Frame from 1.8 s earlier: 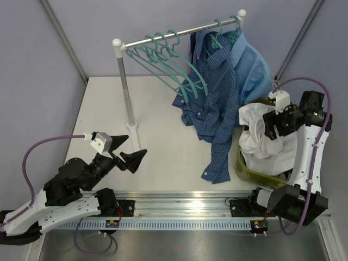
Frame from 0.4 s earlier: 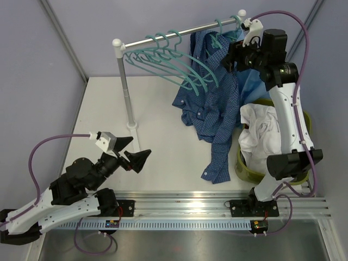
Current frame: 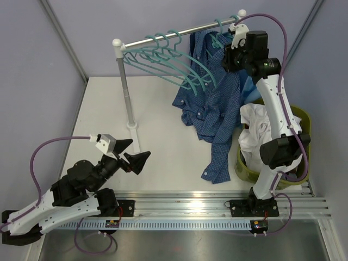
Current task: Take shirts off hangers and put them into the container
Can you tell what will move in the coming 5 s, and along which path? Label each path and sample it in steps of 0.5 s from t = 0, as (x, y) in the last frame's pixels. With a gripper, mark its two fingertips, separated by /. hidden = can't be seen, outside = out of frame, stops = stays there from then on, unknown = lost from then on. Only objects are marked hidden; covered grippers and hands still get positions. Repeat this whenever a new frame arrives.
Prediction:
dark blue checked shirt: (212, 101) (212, 100) (213, 99) (214, 113) (213, 126) (212, 134) (209, 138) (208, 140) (207, 141) (204, 142) (200, 143)
teal plastic hanger: (217, 47) (216, 43) (218, 45) (220, 75) (220, 108) (214, 125) (203, 126) (197, 128) (198, 131) (197, 133) (195, 135)
teal plastic hanger: (160, 65) (161, 63) (162, 64) (161, 65) (160, 66) (160, 67) (160, 67) (160, 68) (159, 69) (158, 70) (157, 71)
robot's left gripper: (133, 140)/(150, 151) (131, 141)/(147, 152) (131, 142)/(147, 152) (131, 142)/(147, 152) (134, 143)/(150, 153) (156, 144)/(172, 154) (179, 142)/(196, 144) (176, 137)/(186, 135) (171, 134)/(171, 134) (158, 131)/(159, 131) (153, 129)/(153, 129)
robot's right gripper: (222, 64)/(226, 63) (222, 60)/(223, 59) (226, 62)/(227, 61) (230, 89)/(231, 88) (231, 124)/(233, 123) (231, 146)/(232, 145) (214, 141)/(214, 140) (213, 142)/(214, 140) (215, 143)/(216, 142) (222, 142)/(222, 141) (220, 141)/(220, 139)

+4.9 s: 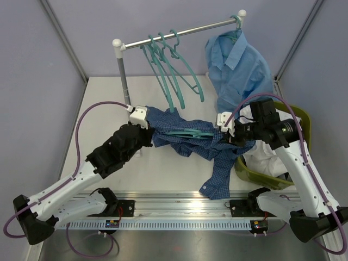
dark blue checked shirt: (200, 142) (202, 144) (197, 145) (192, 148) (191, 148) (191, 148) (191, 149) (190, 149) (189, 149) stops
teal plastic hanger: (195, 134) (196, 136) (190, 142) (180, 146) (179, 147) (179, 148) (179, 149) (179, 149) (178, 146) (178, 142) (177, 138)
robot's left gripper: (152, 128)/(152, 128) (146, 131)/(163, 141) (154, 136)/(164, 156) (170, 146)/(174, 160) (172, 148)/(175, 158) (161, 137)/(169, 158) (170, 149)/(173, 163) (172, 151)/(174, 160) (174, 155)/(174, 156) (172, 152)/(173, 153) (178, 143)/(180, 144)
robot's right gripper: (220, 140)/(220, 138) (221, 143)/(221, 141) (214, 147)/(214, 145) (204, 147)/(203, 146) (203, 148)/(203, 146) (203, 149)/(202, 147) (203, 150)/(202, 148) (203, 152)/(202, 150) (203, 152)/(201, 146) (204, 138)/(208, 119) (193, 130)/(203, 118)

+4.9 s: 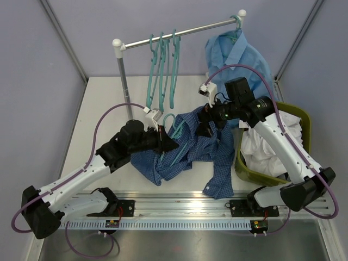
teal plastic hanger: (177, 139) (175, 137) (173, 135) (173, 136) (176, 140) (179, 143) (185, 137) (189, 132) (189, 129) (189, 130) (186, 131)
robot's left gripper: (178, 145)/(179, 145) (178, 141)/(179, 141) (177, 132)/(178, 133) (174, 137)/(175, 138) (174, 148)/(175, 150) (176, 150)/(177, 152) (155, 132)/(168, 145) (137, 143)/(154, 143) (155, 143)/(158, 143) (138, 137)/(138, 137) (134, 138)/(134, 138)
robot's right gripper: (196, 134)/(205, 121) (194, 118)/(194, 118) (182, 131)/(182, 131) (187, 151)/(185, 133) (204, 140)/(199, 117) (193, 147)/(191, 143) (198, 143)/(198, 141) (203, 134)/(203, 132) (203, 133)/(203, 132) (211, 132)/(211, 130) (206, 133)/(205, 131)

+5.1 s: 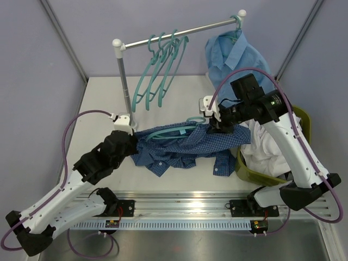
teal plastic hanger: (186, 131) (182, 122) (179, 139) (174, 148) (172, 146) (170, 145) (176, 143) (178, 141) (167, 139) (157, 140) (169, 145)
robot's left gripper: (135, 139)/(136, 139) (128, 144)/(143, 146) (134, 141)/(150, 156) (158, 148)/(163, 163) (164, 157)/(165, 158) (167, 155)/(167, 156) (178, 150)/(179, 150) (179, 148)/(180, 149) (151, 155)/(151, 156) (134, 157)/(135, 158) (150, 149)/(151, 151)
robot's right gripper: (207, 132)/(207, 130) (202, 129)/(202, 127) (200, 135)/(199, 134) (190, 143)/(189, 142) (193, 148)/(189, 136) (202, 140)/(206, 123) (197, 135)/(203, 125) (196, 129)/(196, 129) (214, 115)/(214, 115) (212, 134)/(212, 134) (214, 155)/(213, 144)

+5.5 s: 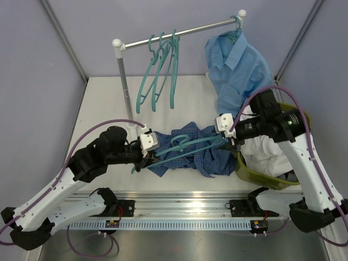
teal plastic hanger: (180, 151) (184, 149) (198, 142) (211, 134) (222, 88) (205, 59) (194, 61) (193, 61) stops
teal plastic hanger: (151, 72) (151, 72) (151, 72) (151, 72) (151, 72) (151, 72) (153, 73) (156, 71) (158, 68) (160, 66) (161, 64)
teal plastic hanger: (161, 70) (161, 70) (161, 70) (161, 70) (161, 70) (161, 70) (164, 71) (165, 69) (167, 67) (169, 64) (170, 61)
teal plastic hanger: (175, 67) (175, 67) (175, 67) (175, 67) (175, 67) (175, 67) (179, 67) (179, 66) (177, 66) (176, 63) (178, 60)
robot's left gripper: (160, 158)/(161, 160) (165, 154)/(166, 156) (164, 142)/(169, 156) (135, 132)/(151, 148) (130, 138)/(147, 152) (132, 140)/(149, 154) (132, 140)/(149, 154) (131, 140)/(149, 154) (133, 141)/(150, 154) stops
robot's right gripper: (215, 149)/(212, 132) (208, 147)/(205, 138) (209, 146)/(209, 144) (228, 142)/(229, 140) (230, 99)/(232, 98) (210, 69)/(212, 68) (195, 69)/(197, 69) (190, 76)/(207, 66) (239, 69)/(259, 54) (248, 62)/(265, 50) (246, 59)/(250, 57)

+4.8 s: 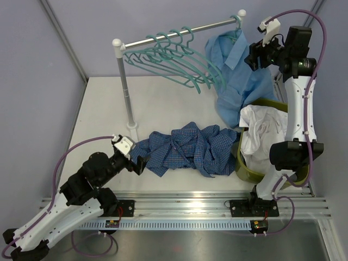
light blue shirt: (240, 75) (238, 77) (239, 76) (238, 76) (236, 87) (235, 102) (233, 109) (230, 114) (223, 115) (226, 100) (230, 84)
teal plastic hanger: (190, 60) (191, 59) (190, 59) (189, 60) (188, 62) (189, 63) (189, 64) (188, 64) (189, 64) (186, 63) (184, 63)
teal plastic hanger: (237, 44) (232, 47) (231, 43) (230, 43) (227, 63) (224, 94) (221, 111) (217, 128) (207, 129) (213, 95) (220, 58)
teal plastic hanger: (161, 64) (161, 64) (161, 64) (160, 64) (159, 66) (158, 68) (158, 70) (157, 71) (156, 72) (153, 72) (151, 71)
teal plastic hanger: (170, 61) (169, 61) (169, 61) (168, 63) (168, 65) (167, 66) (167, 67) (168, 68) (168, 69) (165, 69) (162, 69)
robot's left gripper: (134, 142)/(151, 155) (135, 142)/(151, 156) (135, 142)/(151, 156) (135, 142)/(151, 156) (135, 142)/(151, 156) (135, 142)/(151, 157) (136, 142)/(152, 157) (145, 142)/(159, 158) (152, 142)/(165, 156) (148, 142)/(162, 157) (150, 143)/(163, 158)
robot's right gripper: (245, 60)/(257, 52) (246, 59)/(247, 58) (242, 56)/(244, 55) (243, 52)/(244, 52) (242, 71)/(243, 70) (239, 107)/(240, 106) (238, 122)/(240, 121) (235, 138)/(235, 136) (223, 136)/(223, 134) (240, 121)/(241, 119) (236, 69)/(238, 68)

